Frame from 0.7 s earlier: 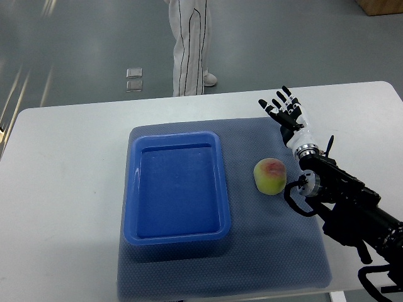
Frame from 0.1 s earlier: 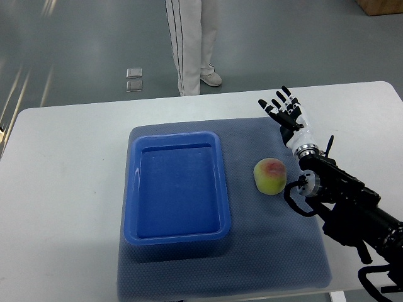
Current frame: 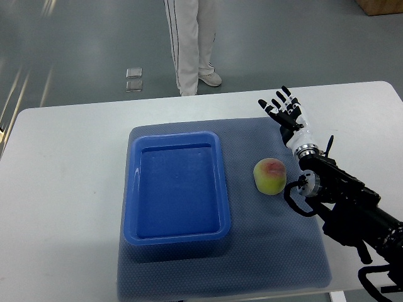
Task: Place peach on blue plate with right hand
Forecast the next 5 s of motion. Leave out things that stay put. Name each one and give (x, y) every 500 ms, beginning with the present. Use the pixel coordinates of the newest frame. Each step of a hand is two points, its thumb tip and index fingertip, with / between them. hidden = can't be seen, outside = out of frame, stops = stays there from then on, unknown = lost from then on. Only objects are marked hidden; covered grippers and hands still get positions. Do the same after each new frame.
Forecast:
yellow-red peach: (270, 176) (270, 176) (270, 176) (270, 176) (270, 176) (270, 176) (270, 176) (270, 177) (269, 178) (269, 179) (239, 167)
black-and-white robot hand: (260, 101)/(283, 87) (260, 101)/(284, 87) (261, 100)/(284, 86) (255, 94)/(278, 76) (227, 89)/(240, 49) (261, 125)/(243, 94) (295, 160)/(246, 140) (291, 183)/(244, 164) (285, 189)/(247, 173) (280, 195)/(250, 181) (251, 183)/(220, 170)

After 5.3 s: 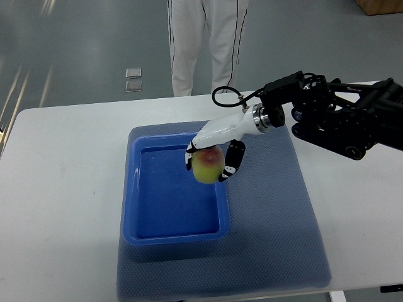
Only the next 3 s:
yellow-red peach: (208, 164) (175, 191) (167, 200) (164, 204) stops
black-and-white robot hand: (221, 180)/(188, 169) (190, 206)/(156, 194) (190, 209)/(148, 193) (195, 184)/(162, 157) (205, 135)/(194, 90) (246, 103)/(259, 70) (261, 97)/(281, 75)

